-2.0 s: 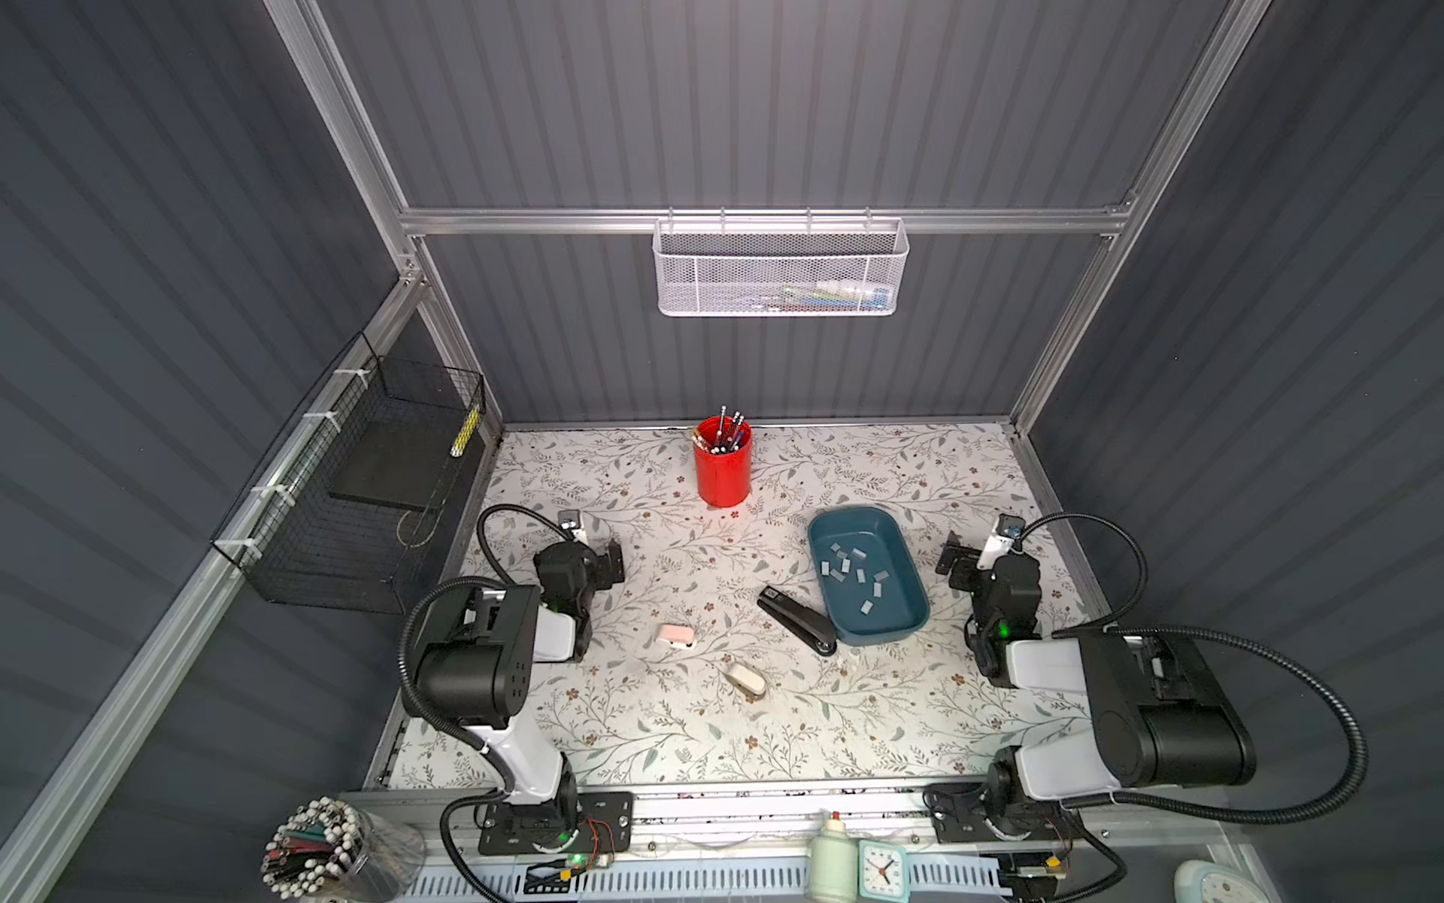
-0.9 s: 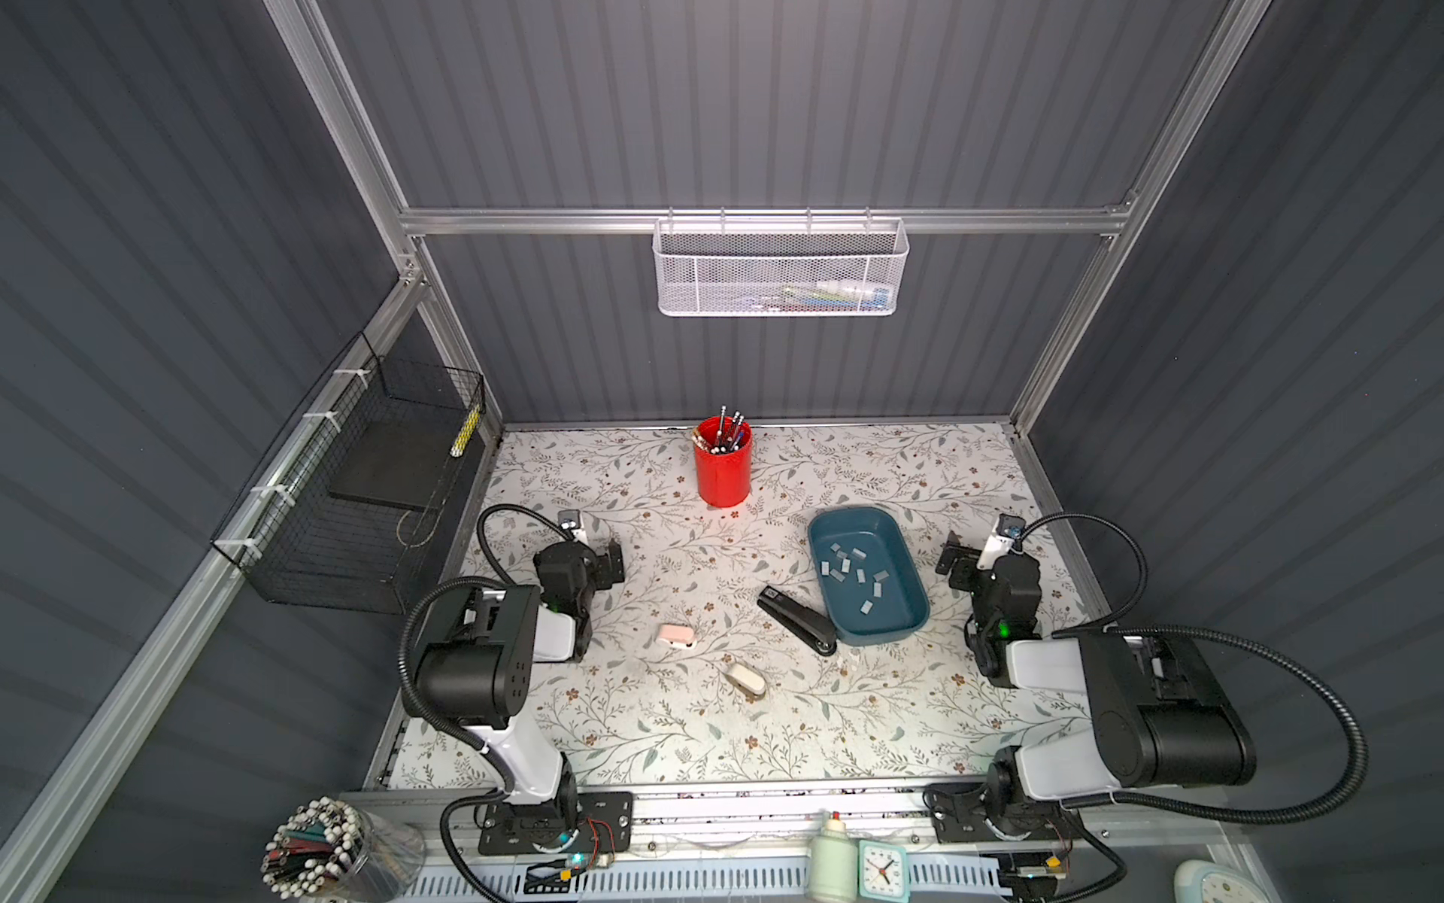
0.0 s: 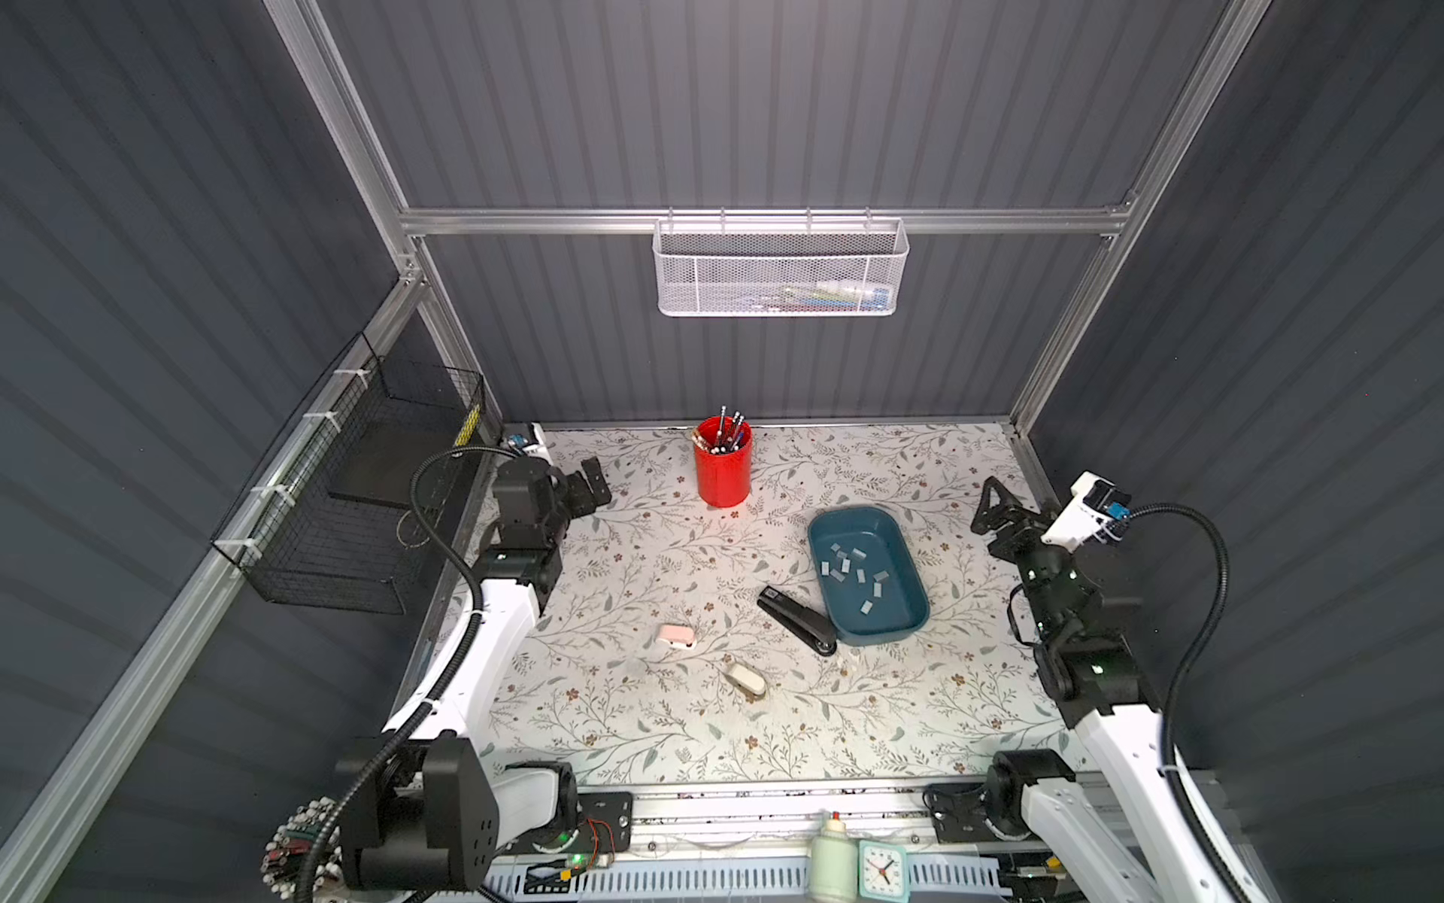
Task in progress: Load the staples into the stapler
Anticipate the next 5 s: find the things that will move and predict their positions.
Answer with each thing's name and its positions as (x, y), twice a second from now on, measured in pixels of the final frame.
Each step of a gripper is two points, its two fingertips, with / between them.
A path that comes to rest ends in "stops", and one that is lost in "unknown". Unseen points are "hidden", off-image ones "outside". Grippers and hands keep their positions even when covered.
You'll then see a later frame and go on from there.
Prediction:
robot's left gripper: (539, 479)/(596, 463) (549, 459)/(601, 433) (631, 417)/(673, 451) (704, 601)/(696, 639) (692, 636)/(682, 667) (695, 622)/(688, 654) (691, 631)/(685, 654) (697, 624)/(694, 637) (719, 525)/(722, 538) (772, 593)/(770, 607) (776, 598)/(774, 612)
robot's right gripper: (988, 480)/(1043, 501) (864, 582)/(898, 572) (786, 633)/(820, 613) (877, 552)/(923, 547) (899, 569)/(947, 572) (902, 569)/(950, 572) (900, 571)/(948, 575) (902, 571)/(948, 577) (905, 567)/(947, 576) (821, 583)/(836, 580) (782, 589)/(793, 589)

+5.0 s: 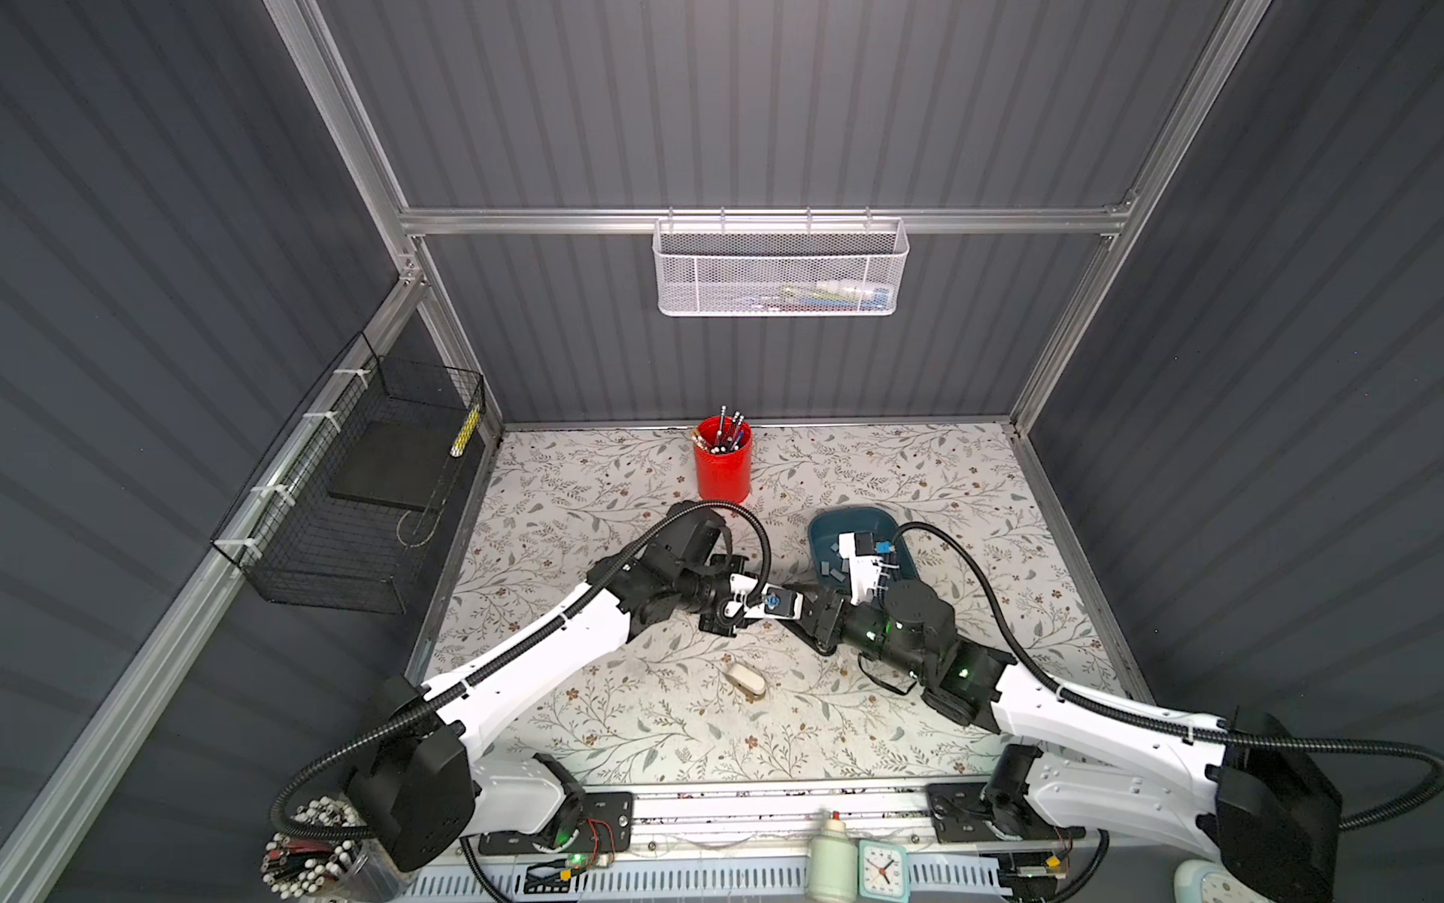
robot's left gripper: (776, 598)/(774, 612) (776, 594)/(775, 609) (780, 595)/(778, 611) (779, 596)/(777, 612) (781, 611)/(778, 627) (776, 613)/(773, 629) (783, 624)/(778, 640) stops
robot's right gripper: (782, 589)/(793, 589) (779, 596)/(789, 597) (783, 620)/(791, 621) (822, 605)/(841, 597) (802, 614)/(810, 601) (772, 624)/(777, 615) (750, 635)/(760, 618) (763, 641)/(783, 608) (764, 663)/(784, 620) (744, 641)/(760, 612) (749, 636)/(759, 618)

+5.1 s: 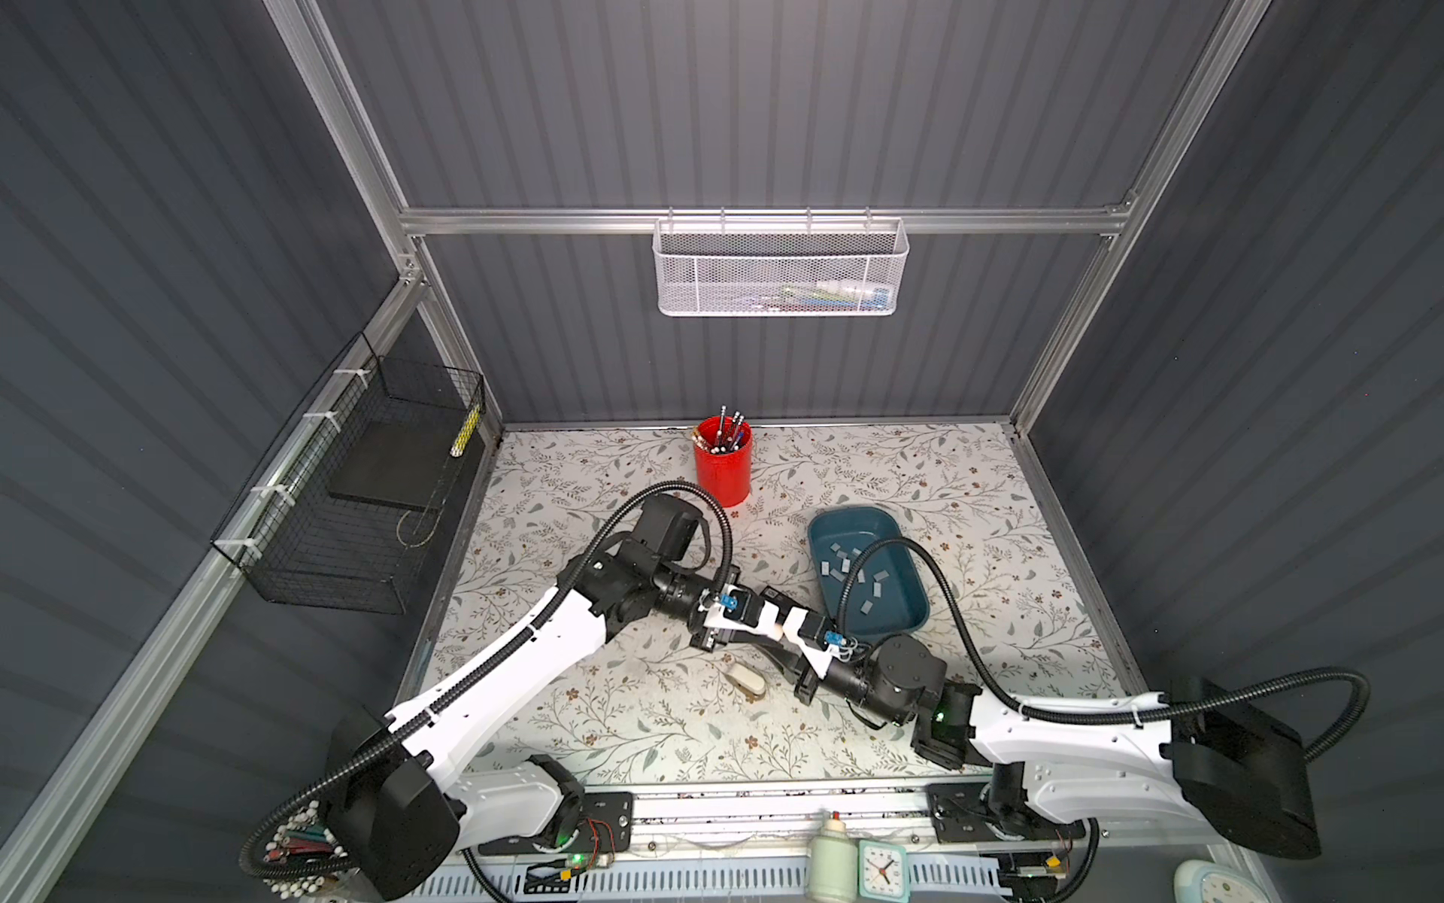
small pink stapler: (765, 623) (755, 612) hidden hidden hidden (684, 610) (684, 610) (684, 610) hidden (684, 610) (684, 610)
robot's left gripper: (788, 628)/(782, 645) (754, 538)/(759, 579) (667, 474)/(692, 502) (623, 458)/(655, 480) (636, 465)/(660, 485) (650, 470)/(678, 502) (678, 507)/(708, 570) (710, 517)/(734, 577) (750, 628)/(741, 688) (761, 643)/(749, 691) (763, 654)/(750, 698)
robot's right gripper: (749, 637)/(759, 618) (754, 622)/(765, 610) (691, 619)/(704, 609) (678, 619)/(691, 611) (671, 617)/(696, 604) (685, 614)/(713, 601) (775, 582)/(822, 570) (901, 545)/(956, 552) (908, 568)/(961, 576) stops

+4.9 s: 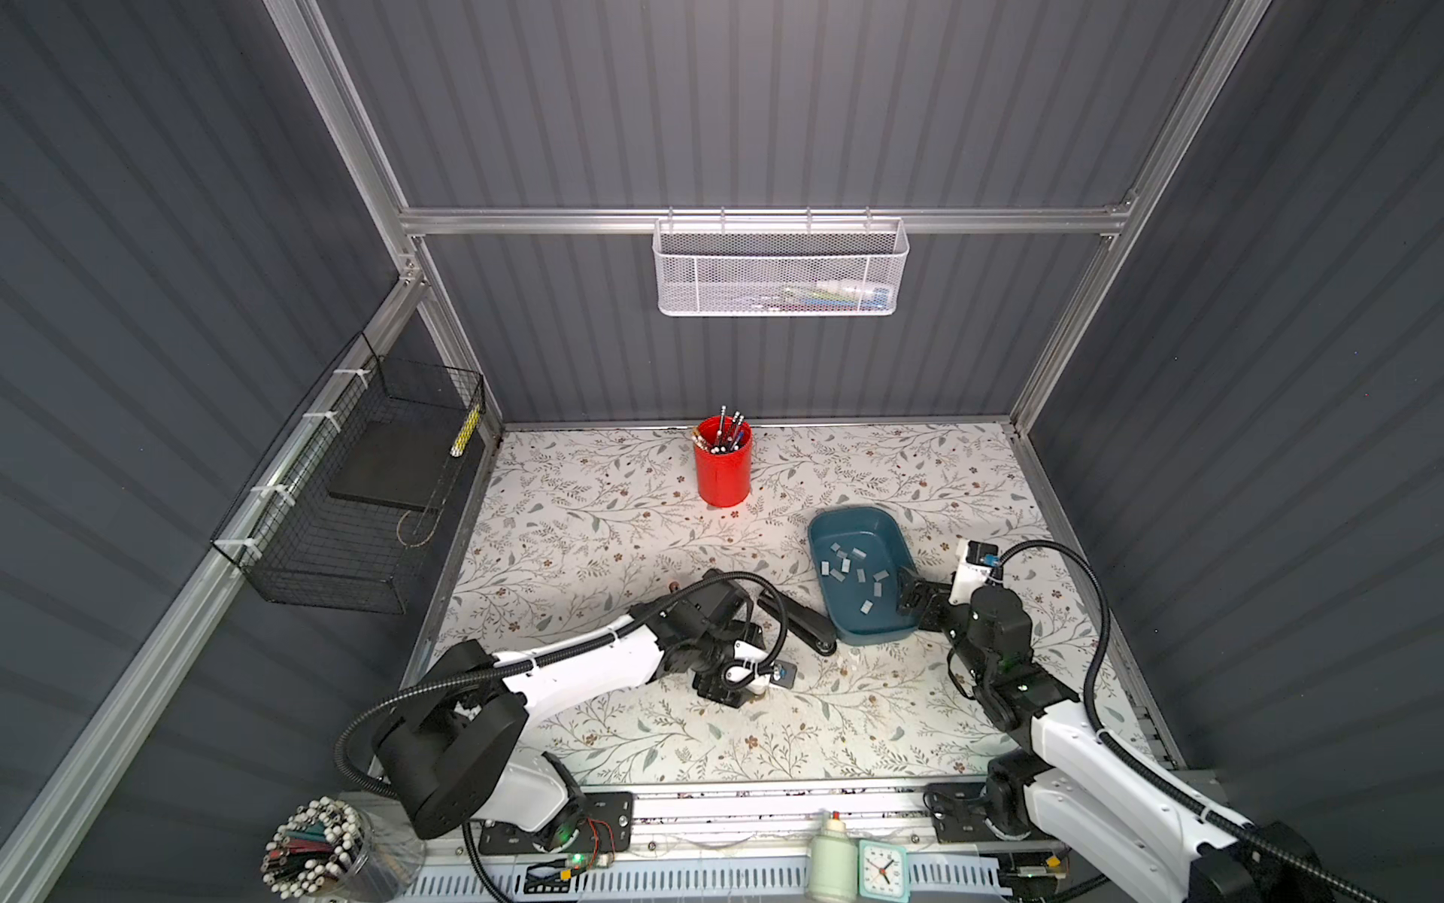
small beige stapler: (745, 677) (745, 677) (745, 677) hidden hidden hidden hidden (742, 596) stops
robot's left gripper: (763, 651)/(750, 696) (764, 661)/(753, 695) (759, 676)/(754, 691) (768, 640)/(765, 654) (760, 580)/(760, 594) stops
robot's right gripper: (900, 570)/(952, 576) (900, 569)/(952, 576) (900, 569)/(952, 576) (897, 562)/(942, 566) (805, 578)/(830, 568) (783, 589)/(809, 582) (775, 588)/(798, 583) (764, 583)/(782, 579) (755, 578)/(771, 575) (761, 579)/(778, 577) (816, 569)/(824, 567)

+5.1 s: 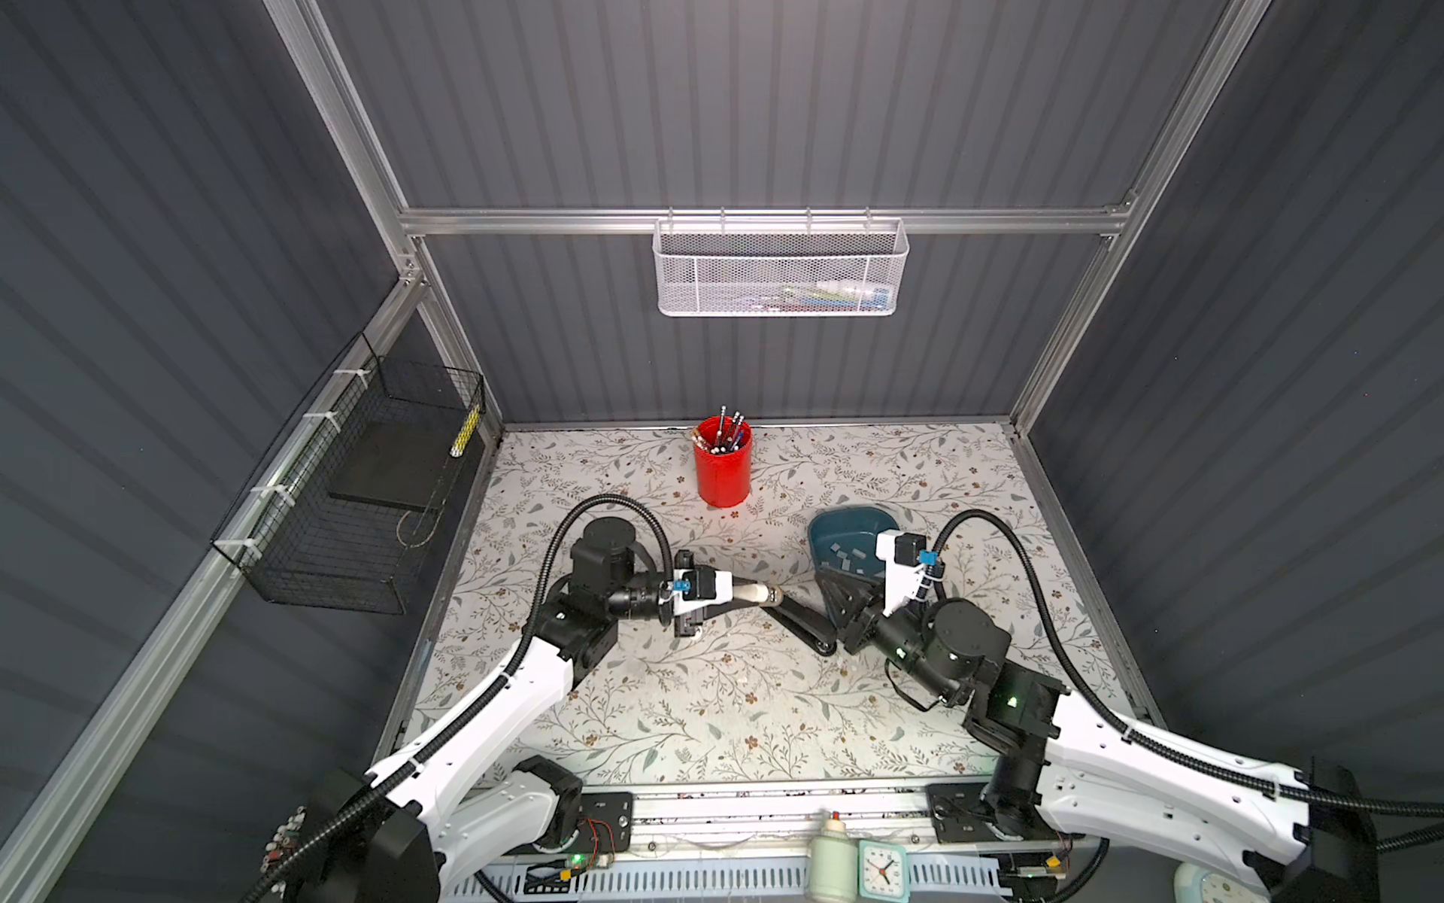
small beige stapler: (747, 594) (754, 607) (753, 604) (751, 597) (751, 596) (756, 612) (761, 628) (763, 635) (763, 637) (769, 628) (785, 607)
robot's left gripper: (757, 586)/(757, 602) (765, 602)/(764, 618) (764, 600)/(764, 616) (765, 588)/(765, 605) (765, 588)/(765, 605) (770, 607)/(769, 624) (775, 625)/(771, 642) (776, 632)/(771, 649) (776, 633)/(771, 650) (780, 606)/(772, 651) (668, 488)/(723, 533)
robot's right gripper: (815, 573)/(822, 570) (776, 590)/(783, 586) (766, 583)/(772, 580) (728, 617)/(732, 614) (772, 627)/(791, 617) (782, 646)/(813, 601) (747, 656)/(769, 609) (745, 656)/(759, 621) (743, 649)/(752, 626) (748, 643)/(756, 624) (763, 620)/(776, 610)

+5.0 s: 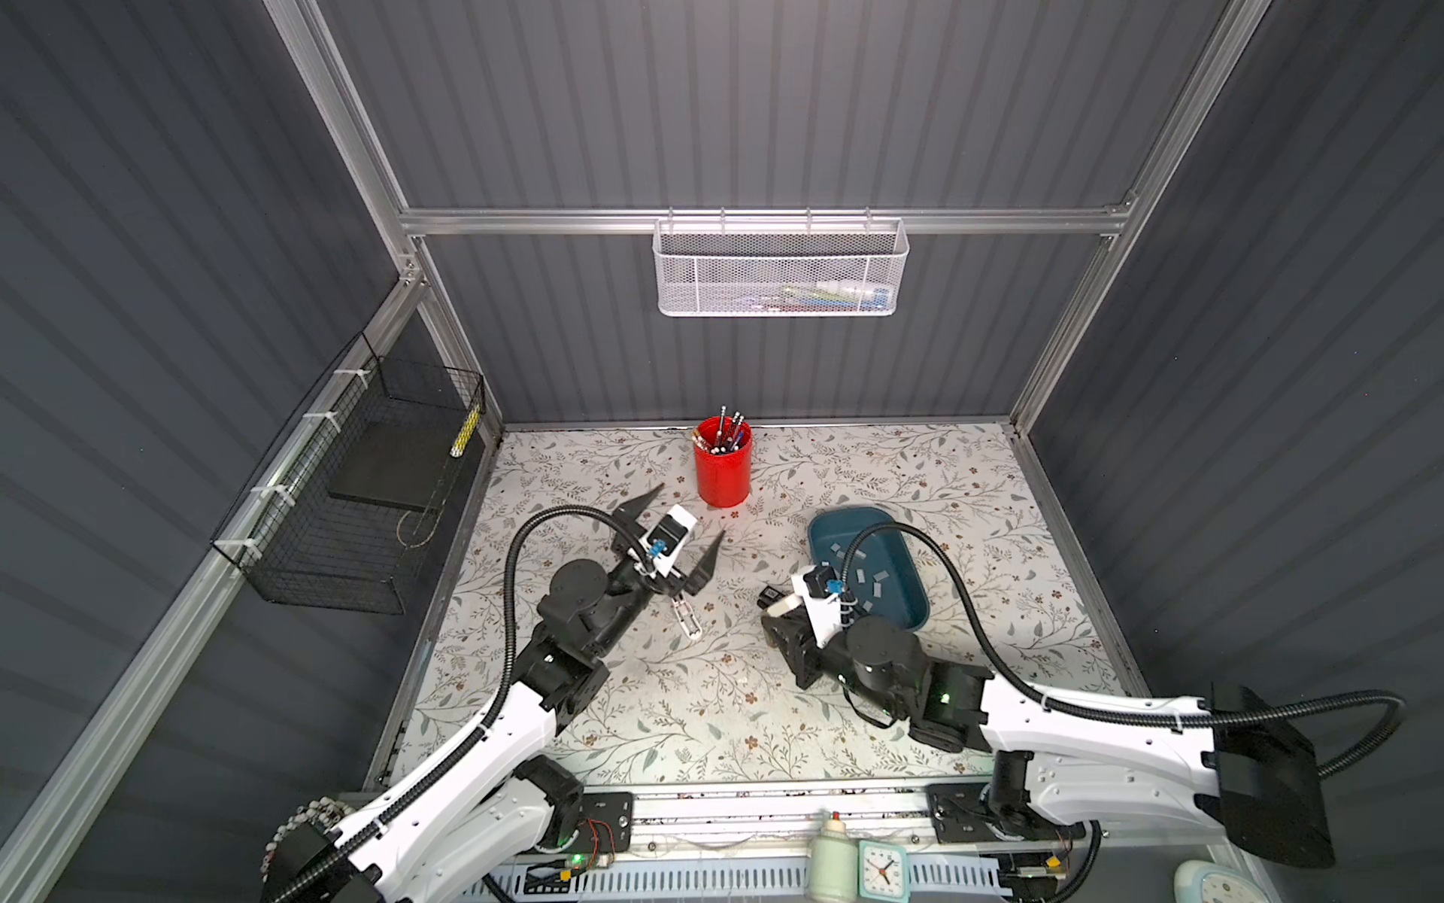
small beige stapler: (785, 607) hidden hidden hidden hidden hidden (720, 600) stops
robot's left gripper: (668, 488)/(723, 533) (595, 484)/(660, 500) (593, 483)/(658, 500) (598, 482)/(663, 500) (601, 482)/(666, 502) (603, 483)/(667, 504) (587, 467)/(658, 484) (622, 465)/(688, 493) (742, 502)/(760, 546) (810, 586)/(801, 620) (817, 596)/(808, 631)
robot's right gripper: (764, 620)/(776, 610) (729, 612)/(744, 606) (718, 597)/(733, 593) (710, 603)/(724, 599) (711, 606)/(725, 601) (704, 609)/(732, 601) (708, 598)/(751, 587) (732, 578)/(774, 568) (844, 547)/(877, 546) (913, 571)/(950, 578) (917, 568)/(953, 576)

